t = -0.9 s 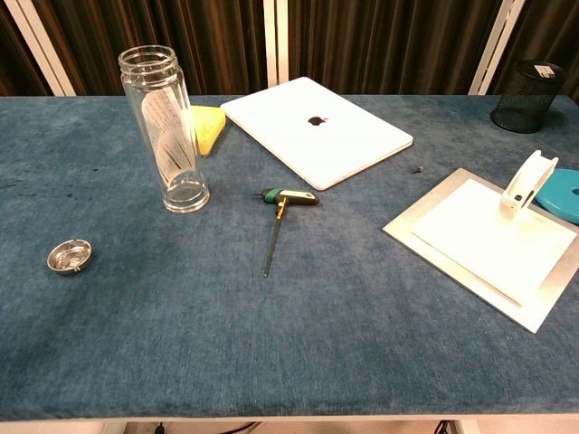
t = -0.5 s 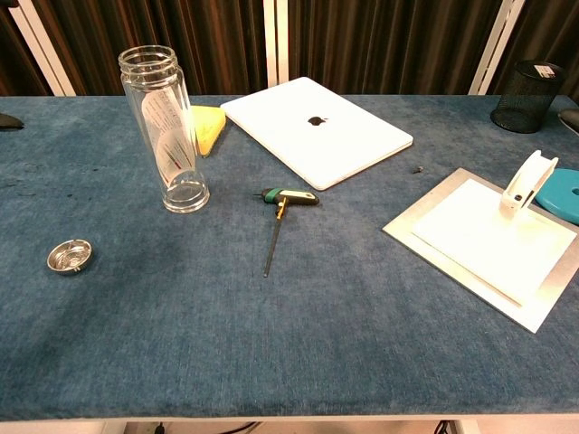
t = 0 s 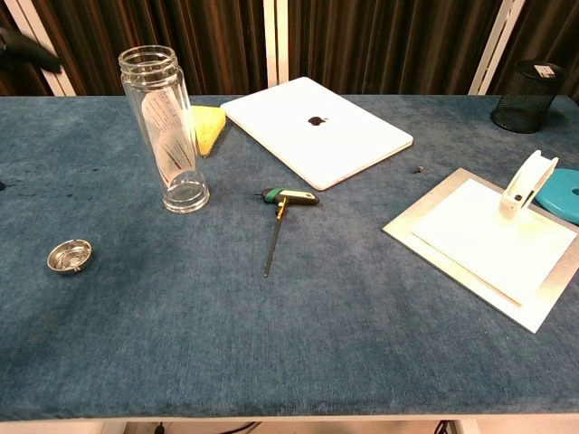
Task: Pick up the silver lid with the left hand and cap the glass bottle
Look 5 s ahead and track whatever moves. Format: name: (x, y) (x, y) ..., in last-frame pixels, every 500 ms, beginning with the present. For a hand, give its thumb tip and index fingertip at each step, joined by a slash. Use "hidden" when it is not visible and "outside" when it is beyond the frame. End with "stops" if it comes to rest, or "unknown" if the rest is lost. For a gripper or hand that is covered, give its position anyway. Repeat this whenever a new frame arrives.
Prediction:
silver metal lid: (70, 257) (70, 257) (70, 257) (70, 257) (69, 258) (65, 258) (61, 257) (55, 245) (11, 174) hidden (126, 15)
left robot hand: (5, 186)/(60, 71) (25, 237)/(66, 174) (45, 267)/(75, 241) (60, 259)/(84, 239) (63, 261)/(76, 248) (62, 258)/(71, 249) (60, 254)/(66, 248) (51, 242)/(55, 237) outside outside (121, 1)/(131, 4)

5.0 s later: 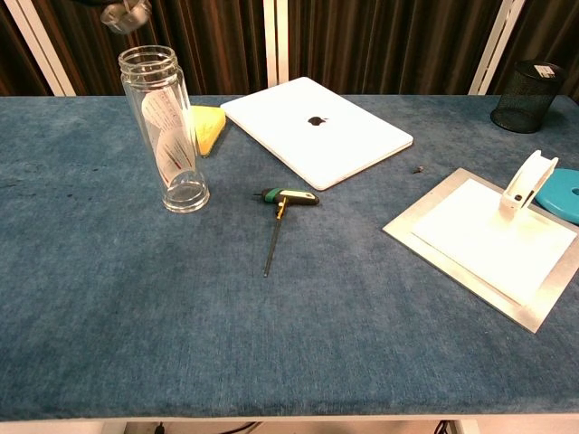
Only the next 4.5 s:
silver metal lid: (126, 15) (145, 33) (145, 45) (146, 54) (146, 59) (148, 62) (149, 69) stops
left robot hand: (121, 1)/(131, 4) (142, 18)/(147, 13) (145, 31)/(149, 26) (142, 40)/(147, 34) (139, 45)/(144, 39) (137, 43)/(148, 36) (125, 32)/(163, 19) outside outside outside

